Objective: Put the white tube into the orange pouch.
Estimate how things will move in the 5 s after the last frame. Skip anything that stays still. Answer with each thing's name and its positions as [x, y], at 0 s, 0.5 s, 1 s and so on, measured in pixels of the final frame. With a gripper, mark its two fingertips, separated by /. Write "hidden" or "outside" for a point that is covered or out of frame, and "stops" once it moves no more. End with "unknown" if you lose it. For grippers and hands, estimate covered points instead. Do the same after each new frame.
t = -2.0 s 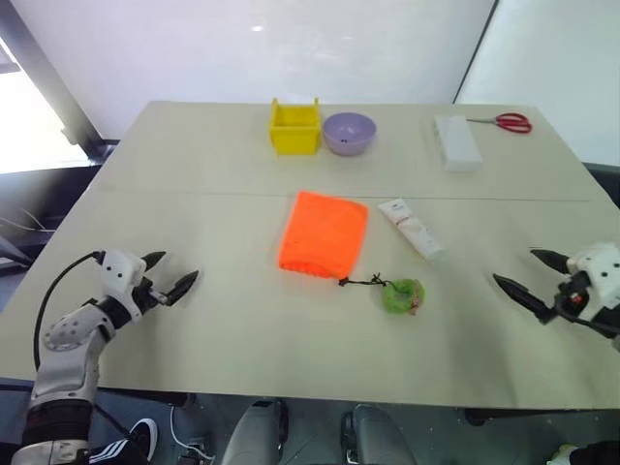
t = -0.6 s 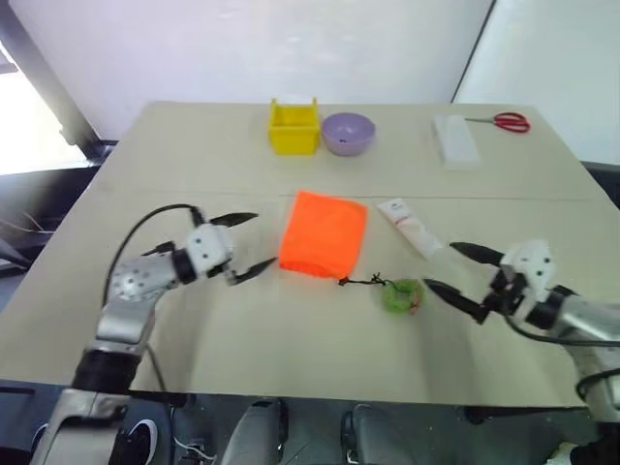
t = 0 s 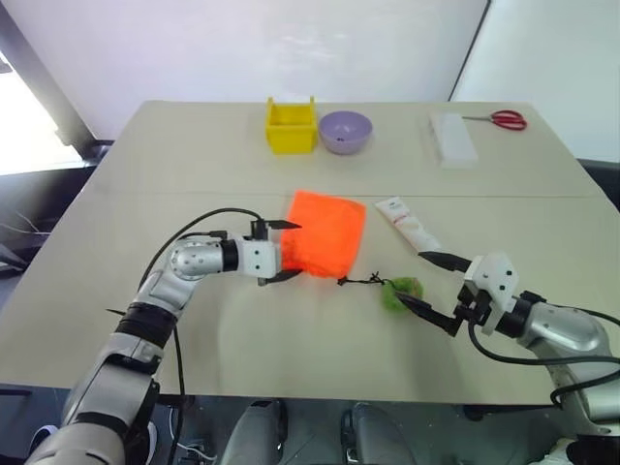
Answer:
orange drawstring pouch: [324, 234] [321, 231] [316, 227] [319, 227] [321, 227] [323, 228] [326, 226] [323, 221] [326, 220] [326, 213] [318, 206]
white tube: [411, 229] [409, 228] [407, 227] [407, 227] [407, 227] [407, 227] [414, 218] [350, 293] [340, 265] [330, 248] [321, 230]
green fuzzy drawstring loop: [403, 295] [395, 291] [386, 286] [375, 282] [367, 279] [368, 279] [370, 280] [366, 276] [370, 275] [360, 273] [348, 270]
left gripper: [302, 227]/[304, 269] [305, 215]/[304, 244] [303, 212]/[298, 221] [306, 213]/[302, 223] [309, 213]/[304, 224] [307, 215]/[302, 226] [318, 219]/[314, 229] [325, 198]/[321, 208] [311, 224]/[312, 233] [322, 239]/[323, 242] [321, 236]/[322, 239]
right gripper: [417, 254]/[393, 292] [424, 235]/[396, 273] [432, 212]/[397, 248] [430, 213]/[403, 241] [427, 212]/[405, 236] [420, 223]/[410, 246] [442, 231]/[418, 245] [382, 297]/[366, 324] [362, 271]/[344, 289] [344, 255]/[326, 271] [331, 243]/[311, 252]

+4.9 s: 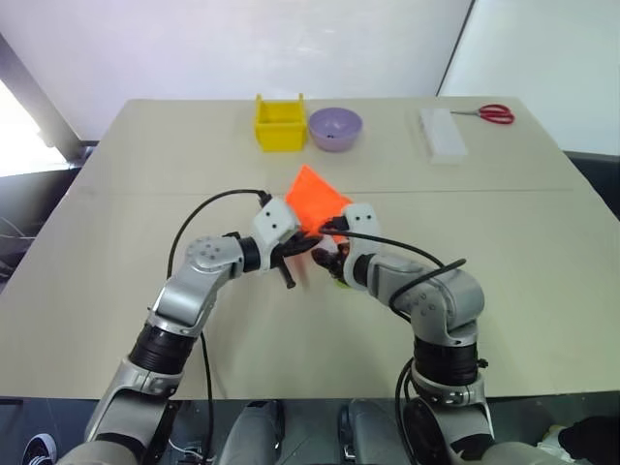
orange drawstring pouch: [319, 205] [313, 208] [308, 210] stops
white tube: [323, 231] [317, 227] [311, 223] [307, 223] stops
green fuzzy drawstring loop: [349, 271] [344, 266] [339, 262] [337, 261] [337, 263] [337, 264] [347, 250] [359, 227] [369, 204] [365, 172] [366, 136]
left gripper: [322, 235]/[323, 239] [319, 236]/[320, 240] [316, 237]/[317, 241] [308, 241]/[309, 245] [298, 244]/[300, 250] [289, 248]/[291, 255] [283, 243]/[291, 255] [281, 234]/[297, 254] [278, 224]/[302, 251] [259, 206]/[283, 232] [271, 189]/[295, 218]
right gripper: [332, 244]/[312, 253] [326, 240]/[309, 249] [320, 236]/[307, 245] [323, 240]/[308, 254] [333, 248]/[315, 271] [344, 256]/[322, 287] [361, 235]/[342, 260] [369, 216]/[358, 231] [376, 196]/[371, 202] [372, 163]/[367, 169] [373, 126]/[369, 133]

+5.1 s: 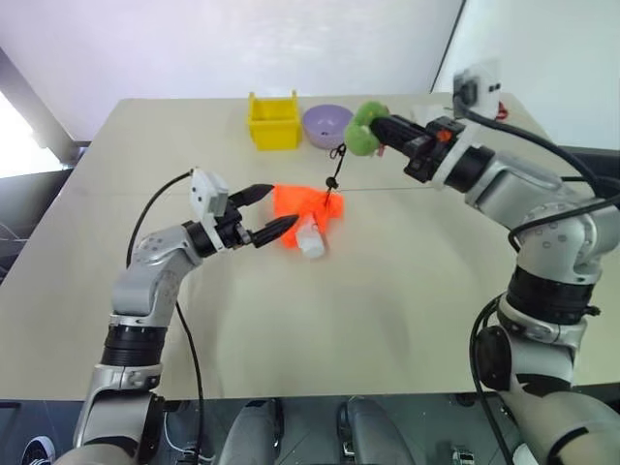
orange drawstring pouch: [306, 212] [305, 213] [308, 213] [310, 216] [313, 220] [316, 219] [318, 218] [317, 215] [314, 213] [313, 218] [314, 221]
white tube: [304, 224] [304, 232] [307, 232] [308, 231] [311, 231] [313, 230] [315, 230] [315, 230] [311, 231] [306, 237] [309, 241]
green fuzzy drawstring loop: [366, 129] [364, 181] [375, 201] [395, 280] [386, 264] [382, 259] [380, 256] [380, 257] [378, 252] [377, 245] [385, 234]
left gripper: [275, 186]/[299, 215] [252, 221]/[272, 257] [252, 229]/[272, 265] [267, 233]/[286, 271] [271, 223]/[291, 261] [299, 219]/[316, 259] [317, 221]/[331, 255] [315, 233]/[318, 238] [304, 206]/[307, 212] [300, 210]/[302, 216] [281, 218]/[289, 230]
right gripper: [374, 119]/[369, 126] [371, 171]/[366, 177] [382, 191]/[377, 197] [398, 264]/[393, 272] [389, 248]/[385, 256] [387, 244]/[382, 252] [385, 241]/[381, 249] [385, 242]/[380, 251] [384, 237]/[378, 245] [383, 230]/[378, 239] [391, 220]/[385, 229]

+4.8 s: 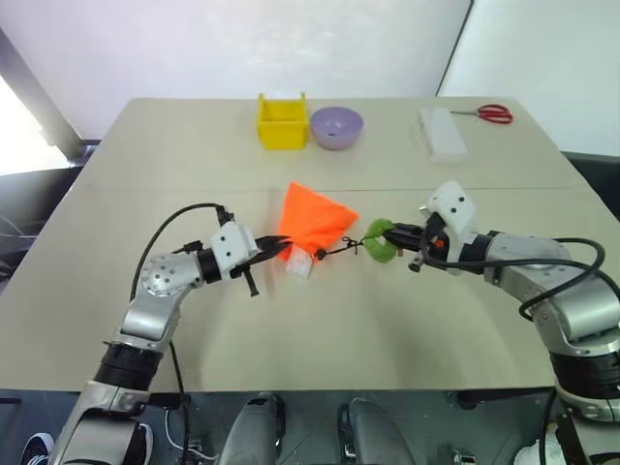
white tube: [309, 241] [310, 241] [309, 240] [308, 240] [310, 240] [309, 240] [306, 240] [302, 241] [301, 241] [301, 241] [302, 231]
green fuzzy drawstring loop: [382, 240] [389, 226] [385, 199] [382, 215] [381, 232] [381, 232] [369, 245] [357, 257] stops
left gripper: [291, 236]/[293, 242] [267, 191]/[284, 212] [290, 185]/[308, 220] [286, 209]/[298, 248] [281, 227]/[290, 261] [295, 237]/[294, 251] [297, 228]/[298, 235] [294, 219]/[298, 227] stops
right gripper: [387, 226]/[382, 234] [396, 211]/[390, 220] [393, 185]/[387, 194] [389, 201]/[383, 209] [387, 218]/[381, 226] [387, 218]/[382, 226] [391, 209]/[378, 224] [366, 232]/[348, 256] [304, 276]/[292, 303] [280, 274]/[272, 292] [289, 264]/[284, 269]

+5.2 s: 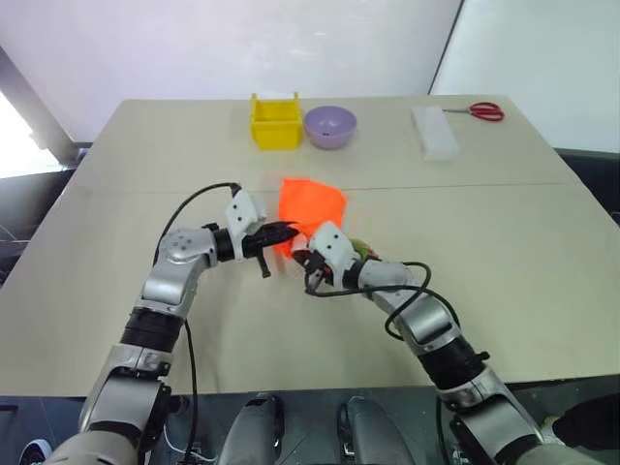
orange drawstring pouch: [309, 214] [281, 212] stops
white tube: [304, 221] [286, 218] [290, 223] stops
green fuzzy drawstring loop: [358, 257] [355, 257] [357, 255] [357, 255] [354, 254] [361, 230] [354, 156] [342, 162] [337, 170] [337, 171] [340, 179]
left gripper: [296, 223]/[299, 232] [290, 232]/[294, 240] [278, 240]/[279, 247] [280, 236]/[282, 243] [278, 239]/[281, 246] [279, 223]/[291, 248] [277, 192]/[297, 226] [314, 201]/[343, 229] [311, 194]/[344, 221] [320, 197]/[347, 214] [329, 211]/[334, 215]
right gripper: [295, 251]/[291, 255] [301, 246]/[296, 250] [321, 238]/[316, 245] [356, 240]/[341, 265] [357, 257]/[353, 268] [364, 235]/[358, 242] [357, 160]/[352, 168] [345, 168]/[339, 174] [340, 176]/[334, 184] [340, 177]/[334, 184] [341, 182]/[335, 189]

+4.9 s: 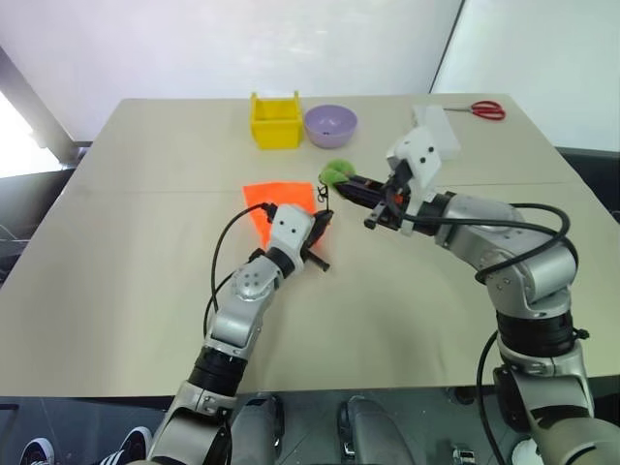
orange drawstring pouch: [283, 216] [284, 216] [285, 217] [284, 217] [286, 217] [287, 217] [289, 217] [291, 217] [291, 217] [289, 218] [295, 219]
green fuzzy drawstring loop: [338, 175] [346, 195] [354, 215] [360, 223] [357, 211] [355, 201] [353, 193] [352, 186] [352, 187] [360, 174] [400, 133]
left gripper: [329, 209]/[334, 212] [328, 220]/[332, 224] [326, 231]/[330, 237] [320, 228]/[328, 245] [311, 214]/[324, 248] [315, 211]/[336, 244] [323, 211]/[352, 239] [335, 214]/[360, 231] [339, 219]/[355, 229] [340, 231]/[346, 235] [328, 240]/[333, 248]
right gripper: [339, 178]/[333, 185] [348, 198]/[342, 205] [357, 218]/[351, 226] [364, 226]/[358, 234] [361, 215]/[355, 223] [358, 207]/[352, 214] [356, 198]/[350, 206] [354, 192]/[348, 200] [355, 193]/[349, 201] [364, 177]/[358, 184] [413, 116]/[408, 122]

